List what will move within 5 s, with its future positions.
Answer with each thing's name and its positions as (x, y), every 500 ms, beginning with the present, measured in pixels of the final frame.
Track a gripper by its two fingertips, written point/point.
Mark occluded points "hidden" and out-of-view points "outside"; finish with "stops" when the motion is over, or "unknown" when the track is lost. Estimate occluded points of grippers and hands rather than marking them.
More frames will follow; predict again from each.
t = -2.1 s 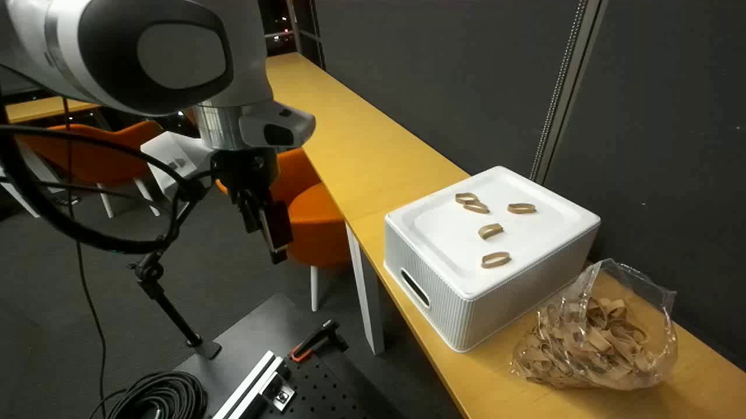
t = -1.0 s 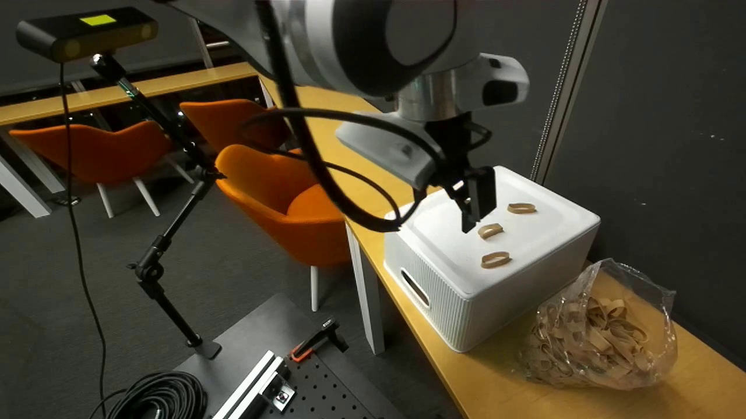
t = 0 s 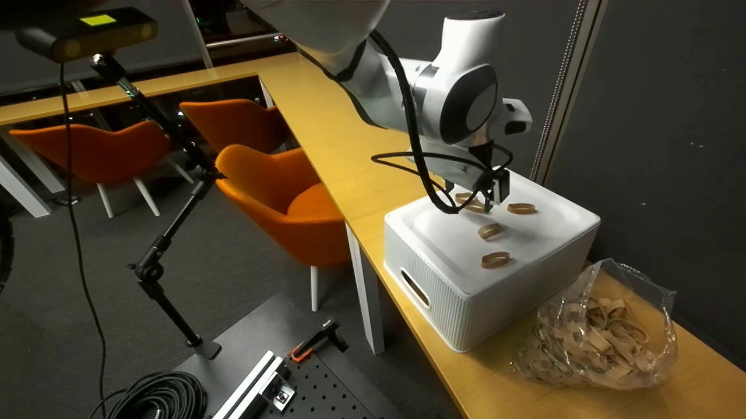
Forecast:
tan rubber band: (476, 207) (476, 207) (476, 207) (477, 206) (479, 187) (470, 193) (484, 200) hidden hidden hidden hidden
black robot gripper: (487, 211)/(449, 191) (484, 214)/(449, 196) (476, 214)/(456, 201) (469, 210)/(464, 206) (469, 191)/(465, 188) (460, 195)/(456, 192) (472, 206)/(467, 203) (569, 299)/(561, 293) (696, 407)/(685, 398) (713, 406)/(701, 397) (656, 390)/(641, 378)

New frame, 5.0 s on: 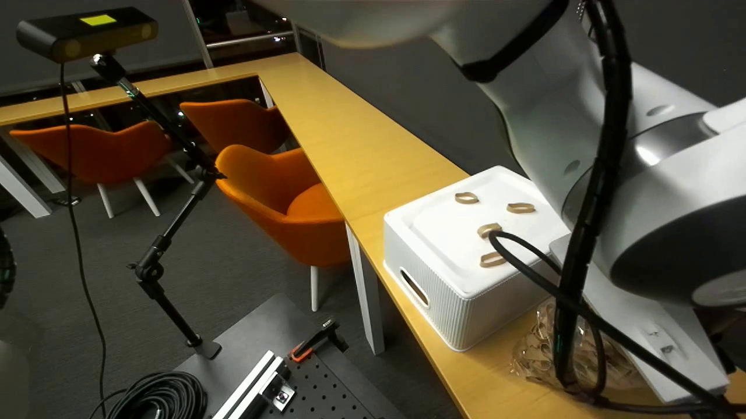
tan rubber band: (491, 230) (491, 230) (491, 230) (491, 230) (491, 230) (491, 230) (491, 230) (490, 230) (501, 228) (530, 228) (626, 268)
black robot gripper: (656, 390)/(641, 378) (692, 369)/(616, 317) (675, 286)/(589, 241) (601, 259)/(538, 219) (526, 231)/(487, 196) (509, 239)/(476, 208) (497, 243)/(472, 215) (486, 239)/(474, 226) (492, 233)/(487, 229) (518, 231)/(514, 226) (612, 275)/(605, 269)

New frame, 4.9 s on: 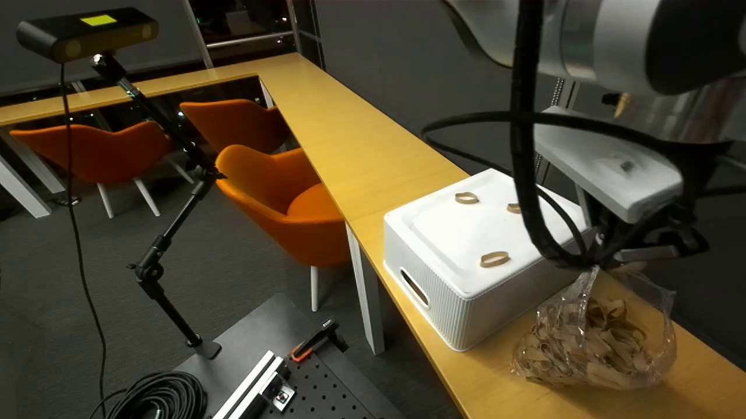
black robot gripper: (607, 268)/(600, 262) (642, 323)/(634, 315) (638, 301)/(612, 281) (630, 272)/(585, 241) (619, 246)/(559, 205) (589, 232)/(539, 200) (558, 219)/(519, 194) (545, 218)/(506, 196) (540, 224)/(507, 205) (529, 220)/(511, 208) (518, 210)/(514, 207)

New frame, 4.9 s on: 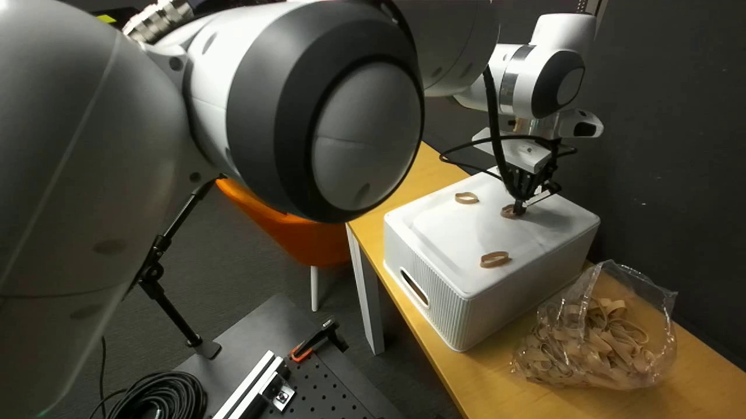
tan rubber band: (513, 211) (496, 194) (473, 178) (462, 187) (458, 196) (458, 198) (458, 200) (459, 202) (461, 198) (465, 188) (467, 185)
tan rubber band: (466, 198) (466, 198) (466, 198) (466, 198) (466, 198) (466, 199) (466, 199) (466, 200) (469, 197) (476, 189) (482, 190)
black robot gripper: (520, 213)/(516, 210) (503, 193)/(500, 190) (480, 177)/(477, 173) (470, 186)/(467, 182) (465, 194)/(461, 191) (466, 199)/(459, 194) (468, 204)/(458, 196) (471, 208)/(457, 199) (469, 198)/(463, 194) (472, 189)/(468, 185) (475, 188)/(472, 184)

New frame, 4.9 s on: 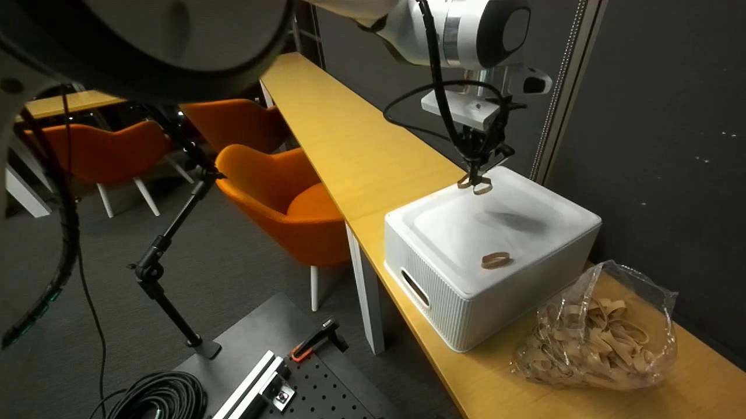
tan rubber band: (466, 182) (471, 207) (465, 225) (467, 236) (472, 246) (479, 253) (480, 253) (480, 253) (483, 254) (485, 252) (488, 248)
tan rubber band: (481, 186) (488, 213) (484, 232) (485, 242) (489, 250) (494, 254) (493, 250) (492, 250) (493, 251) (496, 250) (499, 247)
black robot gripper: (474, 184)/(471, 180) (481, 211)/(476, 207) (474, 228)/(471, 223) (477, 240)/(473, 235) (482, 251)/(476, 245) (492, 262)/(476, 246) (503, 270)/(471, 239) (501, 272)/(469, 241) (496, 271)/(476, 250) (491, 265)/(481, 254) (489, 257)/(484, 252)

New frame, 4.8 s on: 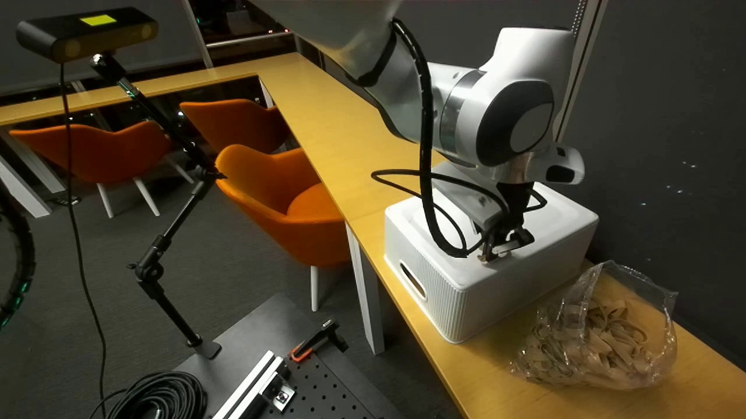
tan rubber band: (487, 249) (488, 247) (489, 245) (489, 243) (487, 242) (492, 241) (514, 232) (536, 223) (611, 263) hidden hidden
tan rubber band: (499, 248) (500, 245) (501, 243) (501, 241) (496, 241) (500, 240) (522, 230) (544, 221) (619, 261) hidden hidden
tan rubber band: (492, 255) (492, 252) (493, 250) (493, 248) (494, 247) (496, 246) (517, 236) (538, 226) (614, 267) hidden hidden
black robot gripper: (488, 260)/(484, 254) (490, 254)/(485, 249) (491, 248)/(486, 243) (494, 246)/(485, 238) (498, 251)/(481, 237) (497, 250)/(488, 241) (517, 239)/(510, 232) (537, 228)/(532, 222) (614, 267)/(607, 260) (629, 323)/(620, 315) (637, 327)/(608, 302)

